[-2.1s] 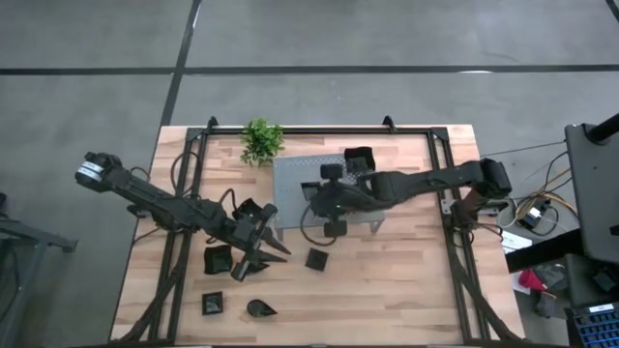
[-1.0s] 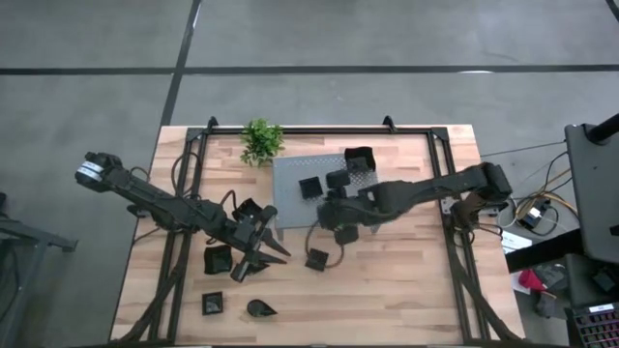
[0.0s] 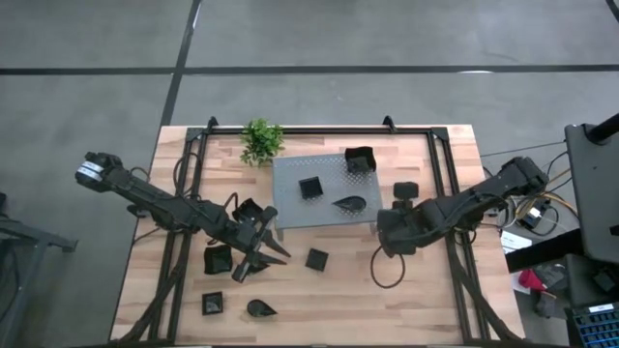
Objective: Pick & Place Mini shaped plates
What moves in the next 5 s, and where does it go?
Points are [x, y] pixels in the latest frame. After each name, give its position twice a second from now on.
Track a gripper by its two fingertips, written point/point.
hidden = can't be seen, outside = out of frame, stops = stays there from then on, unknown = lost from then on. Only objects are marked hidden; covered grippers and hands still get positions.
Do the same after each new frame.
robot's right gripper: [391, 217]/[392, 211] [401, 220]/[404, 212] [401, 214]/[403, 207] [404, 208]/[408, 204] [406, 196]/[409, 194] [412, 185]/[418, 185] [413, 190]/[420, 189] [408, 188]/[415, 187] [406, 188]/[409, 187] [407, 181]/[407, 181] [411, 177]/[411, 177]

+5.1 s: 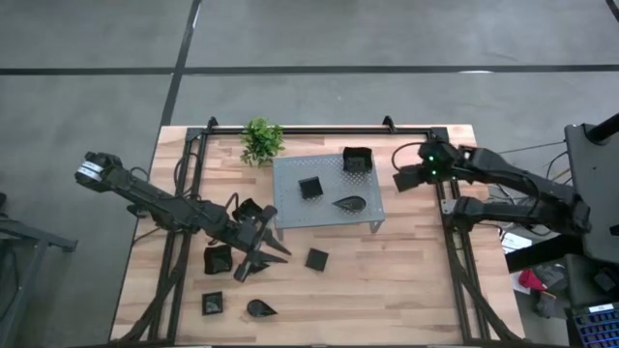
black square mini plate: [404, 181] [386, 187] [345, 198] [315, 193] [311, 187] stops
robot's left gripper: [290, 255]/[288, 261] [293, 247]/[291, 254] [295, 236]/[294, 243] [294, 239]/[293, 245] [290, 242]/[288, 248] [290, 242]/[288, 248] [290, 242]/[288, 248] [290, 242]/[288, 248] [290, 242]/[288, 248] [291, 250]/[289, 256] [302, 258]/[300, 264]
robot's right gripper: [410, 175]/[410, 175] [390, 181]/[390, 181] [349, 191]/[349, 191] [319, 187]/[319, 187] [321, 178]/[321, 178] [320, 179]/[321, 179] [316, 181]/[317, 181] [315, 178]/[315, 178] [313, 179]/[318, 178] [319, 192]/[321, 189] [348, 232]/[348, 232]

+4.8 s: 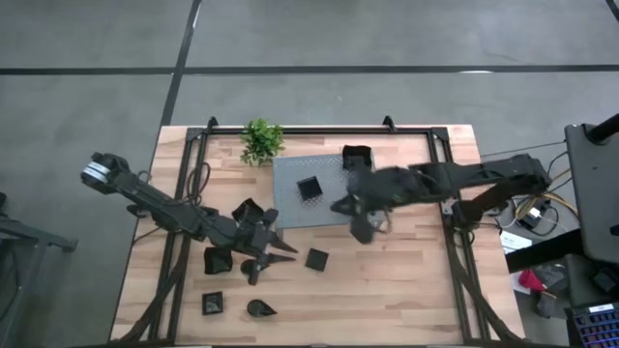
black square mini plate: [316, 259] [316, 259] [316, 259] [316, 259] [316, 259] [316, 259] [316, 259] [316, 259] [316, 259] [316, 260] [316, 246]
robot's left gripper: [297, 253]/[295, 260] [313, 262]/[312, 268] [324, 259]/[323, 265] [315, 264]/[314, 269] [309, 279]/[308, 285] [314, 277]/[314, 283] [313, 270]/[313, 276] [314, 269]/[313, 274] [314, 264]/[313, 271] [315, 268]/[314, 270] [321, 276]/[321, 276]
robot's right gripper: [331, 208]/[331, 208] [377, 250]/[377, 250] [389, 226]/[389, 226] [393, 221]/[393, 221] [394, 221]/[394, 220] [402, 219]/[402, 219] [397, 228]/[397, 228] stops

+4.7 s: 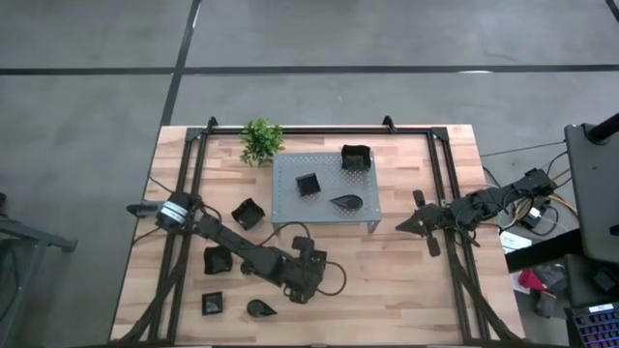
black square mini plate: [316, 260] [316, 237] [315, 214] [314, 191] [312, 189] [310, 187] stops
robot's left gripper: [315, 269]/[315, 269] [322, 277]/[322, 277] [323, 246]/[323, 246] [318, 199]/[318, 199] [312, 189]/[312, 189] [312, 189]/[312, 189] [312, 191]/[312, 191] [312, 189]/[314, 196] [308, 228]/[310, 237] [282, 272]/[282, 282] [242, 306]/[242, 314]

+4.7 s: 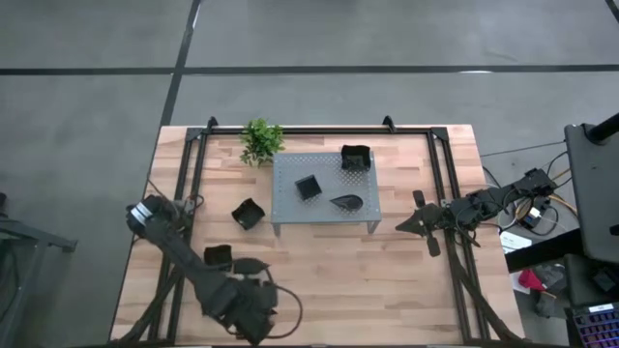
black square mini plate: [213, 304] [213, 304] [213, 304] [213, 304] [214, 304] [245, 285] [283, 238] [300, 199] [306, 178] stops
robot's left gripper: [261, 292]/[261, 301] [236, 317]/[237, 325] [213, 318]/[214, 325] [211, 312]/[212, 318] [212, 318]/[212, 318] [232, 302]/[232, 302] [287, 250]/[287, 250] [302, 197]/[302, 197] [304, 186]/[304, 186] stops

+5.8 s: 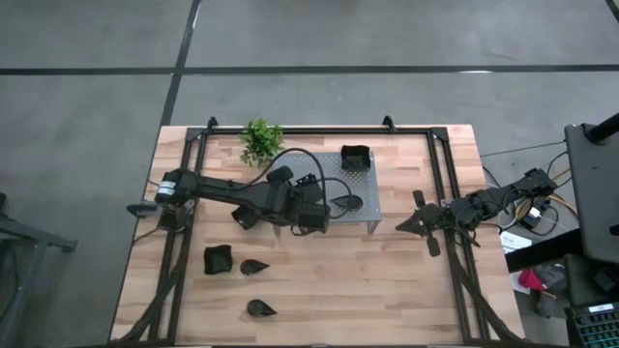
robot's left gripper: [303, 193]/[303, 193] [301, 191]/[304, 196] [305, 193]/[309, 201] [307, 194]/[308, 202] [307, 193]/[307, 199] [307, 194]/[307, 194] [308, 186]/[308, 186] [307, 185]/[307, 185] [307, 185]/[309, 188] [300, 197]/[303, 202] [278, 241]/[279, 248]

